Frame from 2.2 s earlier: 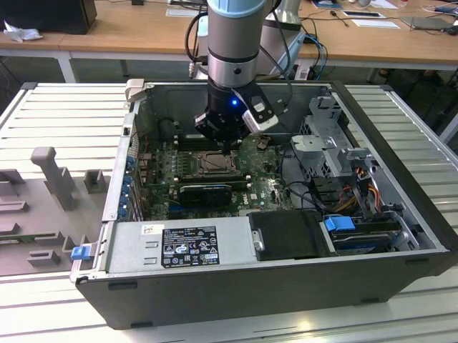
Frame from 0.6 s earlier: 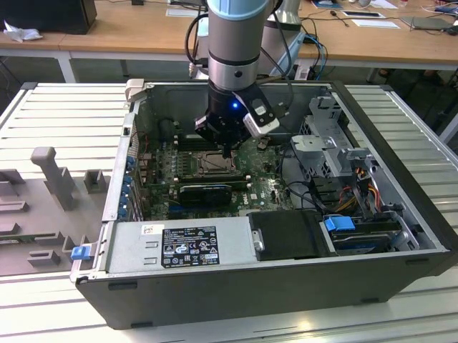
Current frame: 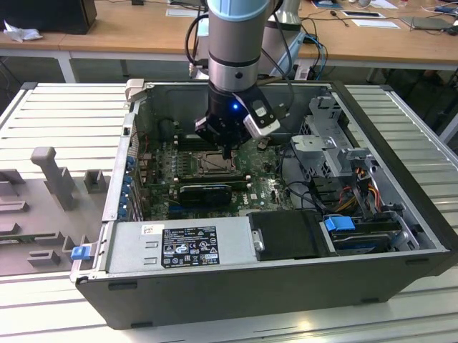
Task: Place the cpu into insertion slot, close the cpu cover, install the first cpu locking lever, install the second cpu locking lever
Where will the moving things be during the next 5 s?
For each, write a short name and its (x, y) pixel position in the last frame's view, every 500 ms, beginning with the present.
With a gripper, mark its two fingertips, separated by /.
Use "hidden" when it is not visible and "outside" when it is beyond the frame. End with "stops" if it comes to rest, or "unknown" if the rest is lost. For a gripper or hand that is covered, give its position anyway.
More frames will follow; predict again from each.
gripper: (227, 158)/(226, 158) (227, 159)/(227, 159) (227, 160)/(227, 160) (227, 160)/(227, 160) (227, 161)/(227, 161) (227, 163)/(227, 163) (227, 163)/(226, 163) (226, 164)/(226, 164) (226, 162)/(225, 162) (226, 165)/(226, 165) (220, 167)/(220, 167)

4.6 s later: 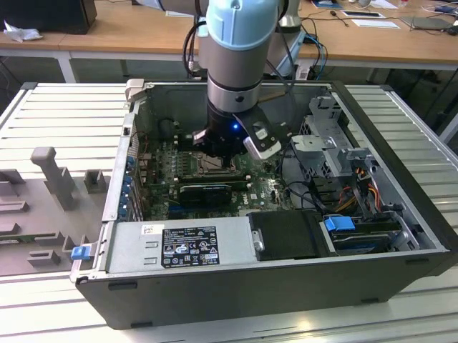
metal cpu locking lever: (213, 164) (212, 166) (211, 169) (210, 171) (210, 171) hidden hidden hidden hidden hidden (210, 174)
gripper: (226, 166)/(225, 166) (218, 167)/(218, 167) (208, 170)/(208, 170) (207, 171)/(207, 171) (205, 171)/(204, 171) (201, 171)/(201, 171) (200, 175)/(200, 175) (198, 175)/(198, 175) (197, 174)/(197, 174) (196, 174)/(196, 174) (196, 168)/(196, 168)

